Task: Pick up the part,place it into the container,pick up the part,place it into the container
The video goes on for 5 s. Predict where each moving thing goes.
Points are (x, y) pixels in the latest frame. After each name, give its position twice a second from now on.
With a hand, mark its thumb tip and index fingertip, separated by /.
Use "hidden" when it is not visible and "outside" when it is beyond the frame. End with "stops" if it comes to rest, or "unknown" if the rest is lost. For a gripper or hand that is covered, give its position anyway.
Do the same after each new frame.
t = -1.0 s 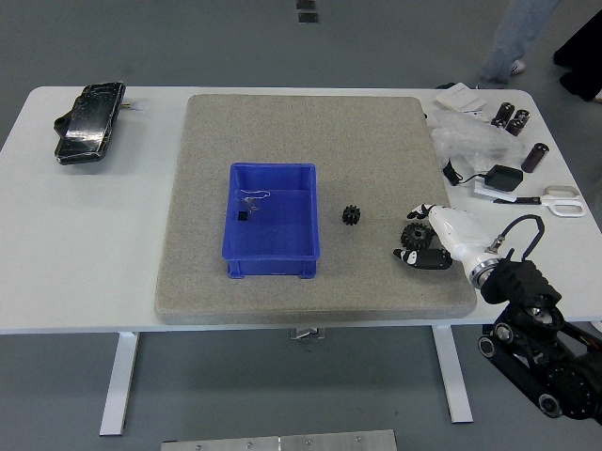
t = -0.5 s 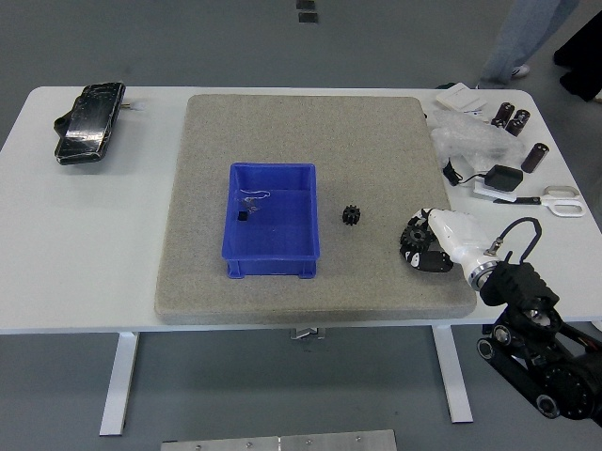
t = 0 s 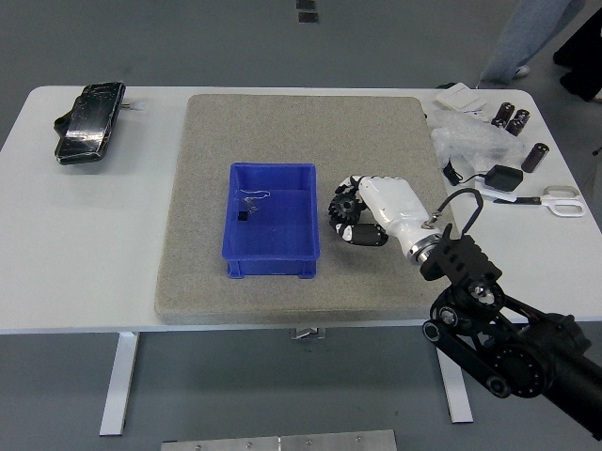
large black gear: (345, 208) (260, 226) (272, 233) (284, 223) stops
small black gear: hidden (351, 215) (351, 215) (351, 215) hidden (351, 215) (352, 216) (353, 207) (300, 194) hidden (283, 253)
white and black robot hand: (337, 226)/(336, 192) (255, 247)/(248, 206) (248, 246)/(242, 202) (266, 206)/(270, 157) (323, 204)/(332, 165) (336, 225)/(342, 191) (346, 228)/(343, 205) (352, 219)/(346, 199) (299, 208)/(292, 181) (268, 223)/(267, 194) (256, 217)/(265, 168)

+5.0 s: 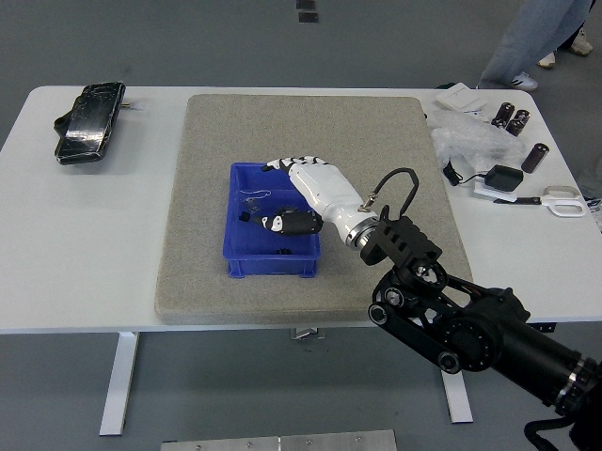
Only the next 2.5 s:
white-handled scissors: (546, 201) (546, 201) (547, 202) (582, 198) hidden hidden
white and black robot hand: (252, 218)/(262, 168) (305, 204)/(316, 169) (337, 195)/(350, 168) (358, 193)/(374, 166) (373, 195)/(390, 172) (375, 203)/(393, 182)

